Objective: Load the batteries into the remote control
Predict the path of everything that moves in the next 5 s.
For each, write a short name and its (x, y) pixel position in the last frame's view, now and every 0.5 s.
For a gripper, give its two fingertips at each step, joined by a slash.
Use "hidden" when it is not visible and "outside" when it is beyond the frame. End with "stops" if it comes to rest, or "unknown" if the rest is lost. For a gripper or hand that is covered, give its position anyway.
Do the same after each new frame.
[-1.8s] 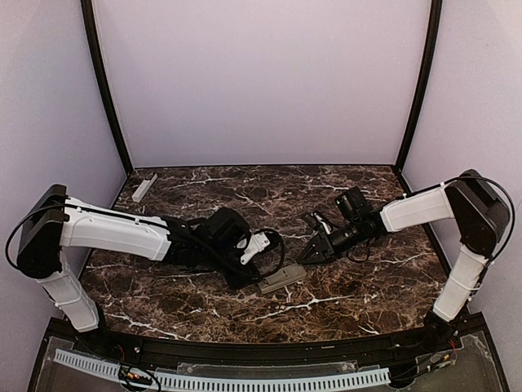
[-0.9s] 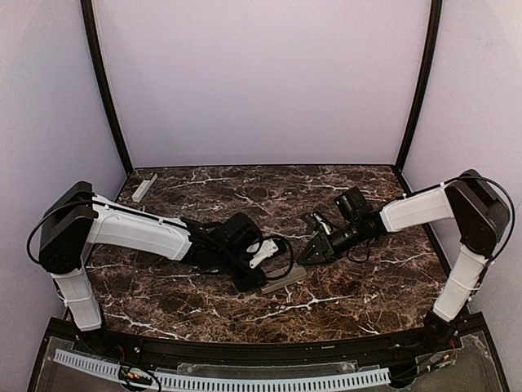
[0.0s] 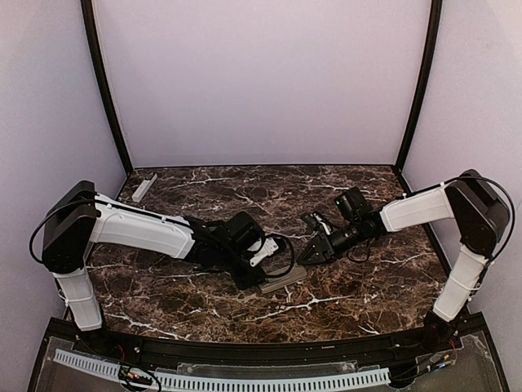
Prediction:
left gripper: (261, 284)/(265, 280) (260, 283)/(264, 279) (267, 277)/(271, 273) (273, 273)/(277, 269) (276, 275)/(280, 271) (273, 275)/(277, 271) (268, 269)/(273, 265) (268, 277)/(273, 274) (271, 278)/(276, 274) (275, 278)/(280, 275) (281, 281)/(289, 276)
right gripper: (297, 261)/(301, 263) (296, 261)/(300, 263) (295, 257)/(299, 260) (296, 253)/(300, 256) (302, 248)/(307, 252) (302, 248)/(307, 252) (302, 248)/(307, 252) (301, 250)/(306, 254) (303, 248)/(307, 252) (309, 239)/(314, 243) (334, 208)/(339, 214)

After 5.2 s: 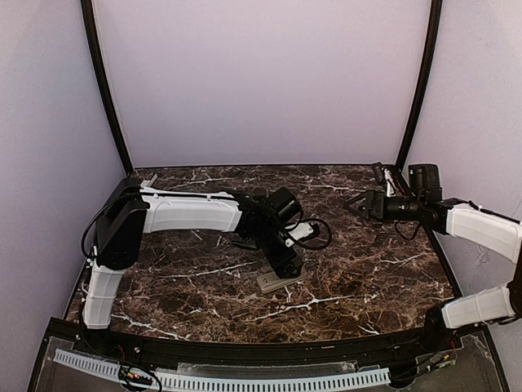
white remote control: (282, 278) (282, 278) (285, 269) (295, 240) (306, 205) (311, 203) (311, 205) (308, 210) (299, 230) (294, 248) (296, 263)
left gripper: (288, 278)/(299, 273) (297, 278)/(307, 272) (302, 265)/(312, 260) (313, 231)/(320, 226) (322, 189)/(325, 183) (325, 185)/(329, 179) (325, 186)/(329, 178) (321, 190)/(324, 173) (273, 191)/(275, 182) (240, 194)/(241, 190) (235, 201)/(236, 197)
right gripper: (343, 204)/(348, 210) (356, 193)/(360, 199) (354, 200)/(358, 207) (354, 203)/(357, 211) (335, 197)/(337, 209) (326, 190)/(321, 201) (320, 190)/(316, 198) (316, 195)/(313, 201) (296, 217)/(298, 222) (282, 238)/(288, 242) (279, 255)/(287, 259)

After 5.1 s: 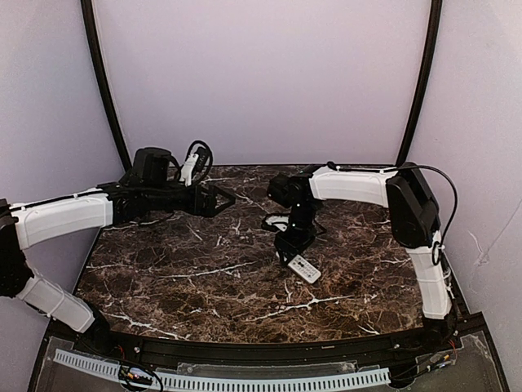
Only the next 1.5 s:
left gripper: (234, 203)/(235, 198) (233, 194)/(234, 190) (231, 180)/(231, 176) (224, 218)/(226, 214)
right gripper: (279, 258)/(287, 263) (286, 239)/(295, 245) (302, 202)/(312, 207) (319, 223)/(329, 228)

